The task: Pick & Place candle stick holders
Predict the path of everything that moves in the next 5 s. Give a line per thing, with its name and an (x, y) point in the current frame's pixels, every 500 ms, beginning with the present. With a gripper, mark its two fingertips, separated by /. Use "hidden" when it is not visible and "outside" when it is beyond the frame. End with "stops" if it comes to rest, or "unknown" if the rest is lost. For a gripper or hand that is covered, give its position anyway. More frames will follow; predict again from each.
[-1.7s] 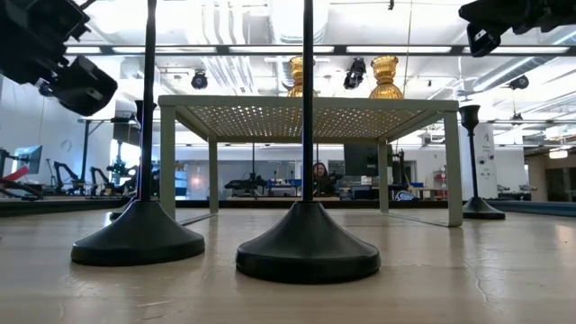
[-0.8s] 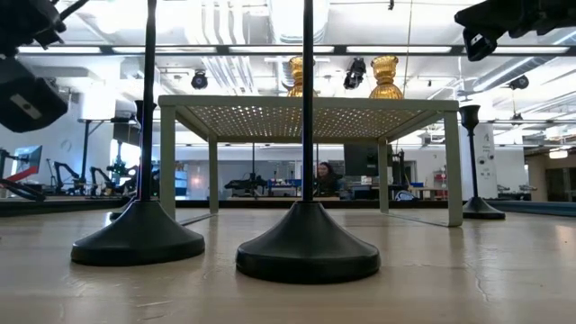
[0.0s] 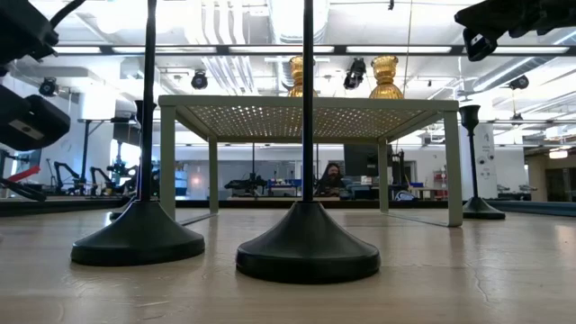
gold ribbed candlestick holder: hidden (4, 182) (8, 180) (6, 179) (2, 178) (6, 78) (83, 19) (180, 36) (215, 56) (227, 73) (223, 80)
robot's left gripper: outside outside (37, 144)/outside (45, 147)/outside (29, 157)/outside (31, 77)/outside outside (199, 27)/(200, 17) (224, 53)/(228, 47) (235, 68)/(240, 64) (231, 79)/(235, 75)

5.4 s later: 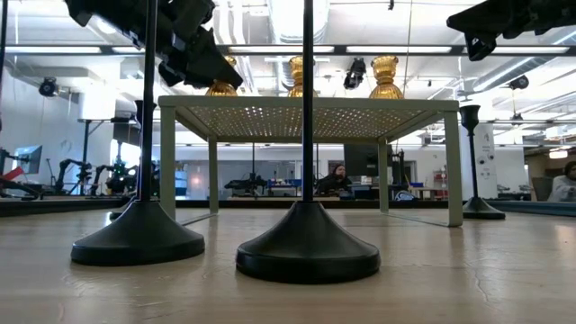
robot's left gripper: (231, 81)/(236, 77) (229, 84)/(237, 77) (229, 72)/(238, 62) (217, 14)/outside (158, 51)/(163, 38) (134, 68)/(140, 57) (118, 53)/(114, 35) (124, 22)/outside (151, 4)/outside outside outside

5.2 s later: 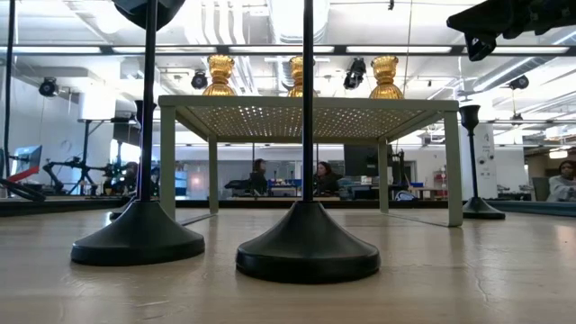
tall black candlestick holder: (144, 137) (158, 131) hidden hidden (275, 31) (272, 42) (260, 53) stops
robot's left gripper: outside outside outside outside outside (263, 1)/(263, 0) (249, 22)/(249, 21) (255, 28)/(255, 28) stops

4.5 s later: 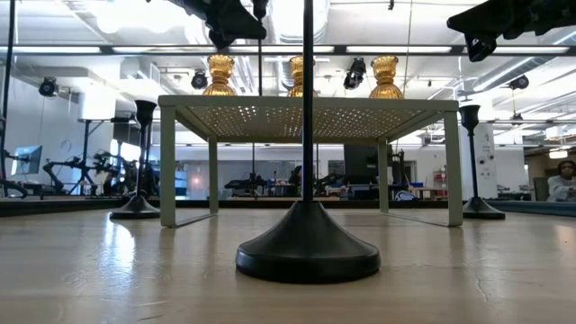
robot's left gripper: (255, 29)/(255, 26) (254, 32)/(254, 26) (241, 24)/(242, 14) (190, 3)/outside (163, 5)/outside (140, 12)/outside (133, 25)/(126, 7) (133, 32)/(126, 14) (135, 35)/(128, 18) (136, 38)/(131, 22) (135, 41)/(130, 26)
robot's right gripper: (447, 26)/(447, 26) (447, 26)/(447, 26) (447, 26)/(447, 26) (447, 26)/(447, 26) (447, 26)/(447, 26) outside outside outside outside outside outside

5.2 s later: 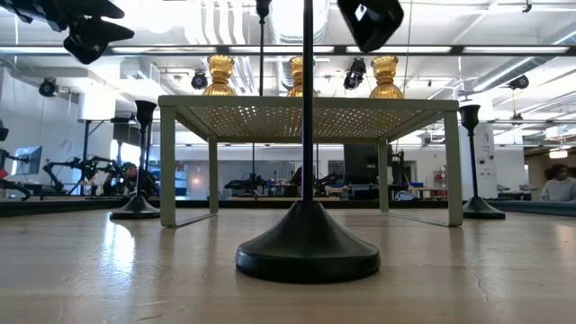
tall black candlestick holder: (308, 144) (339, 79) (370, 15) (363, 13) (347, 27) (335, 40) (333, 49) (332, 54) stops
robot's right gripper: outside outside outside outside outside outside (327, 10)/(327, 10) (329, 27)/(328, 27) (329, 35)/(329, 35) (329, 35)/(329, 36) (331, 29)/(329, 36)

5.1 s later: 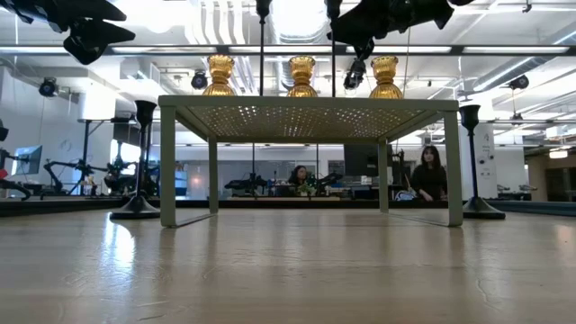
robot's right gripper: (331, 28)/(328, 36) (340, 30)/(336, 44) (408, 30)/(407, 41) (480, 69)/(479, 79) (512, 109)/(511, 118) (488, 155)/(492, 161) (475, 127)/(478, 131) (445, 46)/(446, 49) (397, 39)/(397, 39) (414, 69)/(414, 69) (419, 98)/(419, 98)

